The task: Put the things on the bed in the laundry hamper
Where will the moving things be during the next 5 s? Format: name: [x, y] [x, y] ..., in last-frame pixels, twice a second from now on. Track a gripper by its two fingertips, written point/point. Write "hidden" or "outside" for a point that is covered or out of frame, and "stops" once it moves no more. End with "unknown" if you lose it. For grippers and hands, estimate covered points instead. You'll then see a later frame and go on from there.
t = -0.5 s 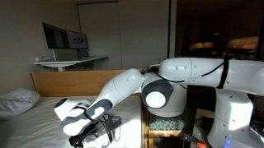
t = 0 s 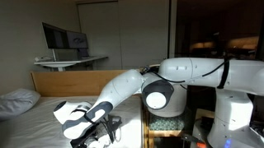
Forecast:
white cloth: [98, 140] [99, 140] [99, 139] [97, 126] [95, 110] [93, 95] [97, 79] [103, 67] [109, 56] [112, 50] [112, 43]
dark gray garment: [102, 126] [102, 126] [102, 125] [101, 121] [100, 116] [99, 112] [98, 117] stops
gripper: [97, 139]/[88, 146] [96, 142]/[93, 145] [97, 141]/[94, 143] [99, 120]/[97, 122] [102, 103]/[99, 104] [99, 88]/[97, 89] [102, 73]/[100, 73] [106, 60]/[104, 60] [111, 49]/[109, 48] [111, 43]/[110, 42] [109, 38]/[108, 37]

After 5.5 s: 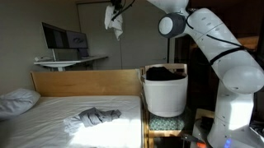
white cloth: [113, 21] [140, 11] [151, 11] [154, 32] [157, 56] [160, 75] stops
gripper: [114, 14]/[113, 12] outside outside outside outside outside [123, 11]/[125, 4] [108, 37]/[108, 32] [96, 59]/[95, 55] [96, 73]/[91, 71] [107, 78]/[100, 77]

